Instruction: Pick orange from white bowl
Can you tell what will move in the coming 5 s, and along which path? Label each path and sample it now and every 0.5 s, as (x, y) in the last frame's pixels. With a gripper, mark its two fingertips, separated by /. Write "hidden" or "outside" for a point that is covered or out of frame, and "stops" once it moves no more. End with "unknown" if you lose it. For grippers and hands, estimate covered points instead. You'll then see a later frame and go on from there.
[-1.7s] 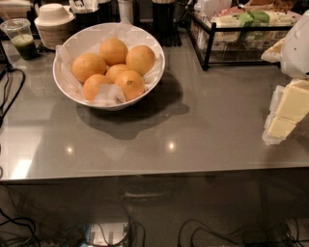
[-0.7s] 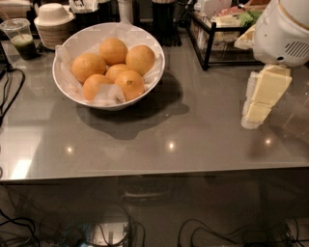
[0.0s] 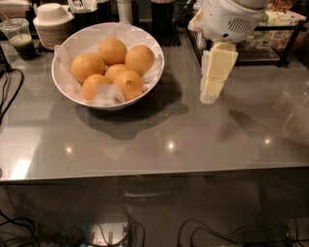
robot gripper: (207, 101)/(190, 27) (184, 89)/(169, 20) (163, 80)/(147, 15) (145, 80)/(129, 15) (139, 79)/(122, 15) (137, 75)/(119, 13) (136, 65)/(118, 5) (140, 58)/(125, 0) (148, 62)/(133, 2) (149, 63)/(136, 9) (144, 56)/(135, 23)

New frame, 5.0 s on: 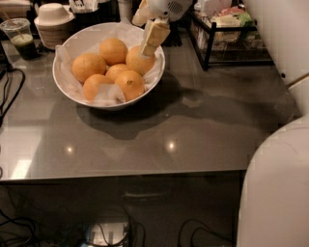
robot gripper: (144, 56)/(135, 23) (144, 58)/(135, 23) (145, 59)/(135, 24) (145, 61)/(136, 26) (144, 65)/(136, 32) (144, 68)/(136, 36) (144, 72)/(137, 40) (144, 76)/(138, 45) stops

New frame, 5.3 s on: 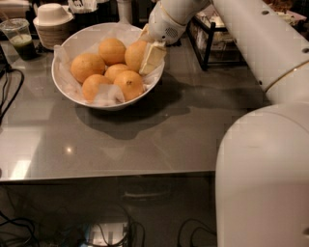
orange: (140, 56) (142, 43) (144, 38) (139, 48) (140, 61) stops
robot gripper: (142, 74)/(137, 43) (144, 63)/(138, 26) (149, 61)/(140, 17) (140, 54)/(136, 24) (134, 40)/(132, 35) (133, 42)/(132, 36) (132, 43)/(131, 38) (134, 70)/(139, 12) (139, 87)/(152, 0) (146, 79)/(152, 0) (156, 66)/(152, 0)

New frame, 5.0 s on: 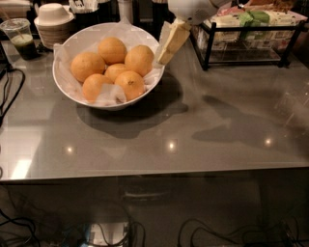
robot gripper: (156, 66)/(152, 0) (157, 64)/(144, 0) (157, 67)/(133, 0) (155, 71)/(130, 11) (151, 71)/(128, 14) (148, 69)/(127, 13) (145, 68)/(126, 13) (150, 75)/(134, 22) (149, 78)/(136, 25) (147, 73)/(135, 19) (145, 54)/(133, 0)

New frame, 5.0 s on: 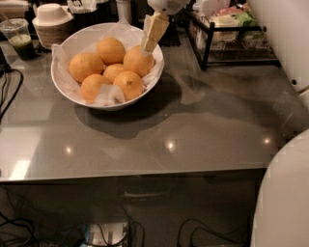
robot gripper: (145, 54)/(133, 0) (142, 50)/(132, 0) (139, 51)/(129, 3) (137, 55)/(125, 8) (140, 65)/(124, 14) (141, 66)/(123, 20) (141, 67)/(126, 23) (141, 73)/(128, 30) (141, 75)/(128, 33) (140, 75)/(127, 34) (139, 76)/(125, 36)

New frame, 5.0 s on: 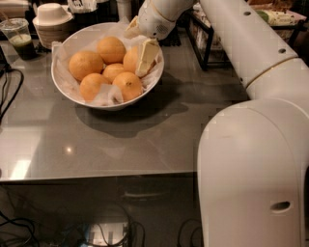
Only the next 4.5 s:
robot gripper: (139, 76)/(125, 36) (138, 76)/(124, 37) (138, 77)/(123, 38) (134, 72)/(123, 42) (133, 70)/(124, 43) (133, 69)/(124, 43) (132, 69)/(124, 43) (120, 46)/(117, 42) (112, 38)/(108, 34) (107, 35)/(103, 30)

